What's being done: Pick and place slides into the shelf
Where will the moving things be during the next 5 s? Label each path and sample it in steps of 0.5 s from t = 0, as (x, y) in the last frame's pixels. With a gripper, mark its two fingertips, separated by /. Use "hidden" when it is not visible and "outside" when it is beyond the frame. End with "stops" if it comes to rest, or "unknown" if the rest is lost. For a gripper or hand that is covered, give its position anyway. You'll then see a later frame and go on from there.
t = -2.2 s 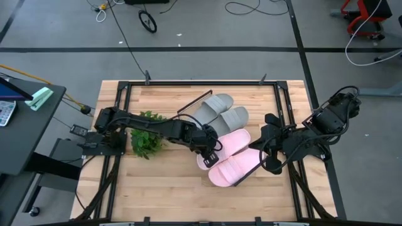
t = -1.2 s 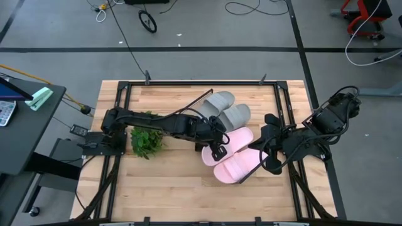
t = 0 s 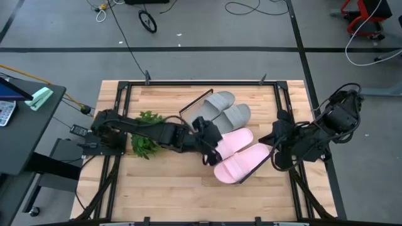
robot's left gripper: (222, 137)/(223, 138) (202, 123)/(202, 123) (168, 116)/(168, 116) (160, 120)/(160, 120) (158, 122)/(158, 122) (154, 121)/(154, 121) (153, 124)/(153, 124) (156, 133)/(156, 133) stops
robot's right gripper: (259, 141)/(259, 141) (255, 133)/(255, 133) (252, 124)/(252, 124) (251, 122)/(251, 122) (251, 122)/(251, 122) (251, 122)/(251, 122) (251, 122)/(251, 122) (251, 123)/(251, 123) (254, 124)/(254, 123) (260, 129)/(260, 129) (252, 128)/(252, 128)

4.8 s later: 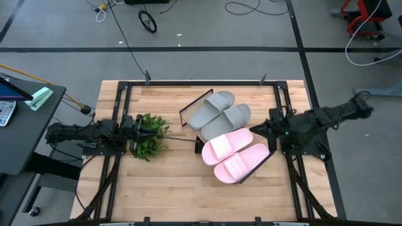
robot's right gripper: (249, 130)/(249, 130) (258, 126)/(258, 126) (262, 123)/(262, 123) (255, 127)/(255, 127) (252, 130)/(252, 130) (252, 132)/(252, 132) stops

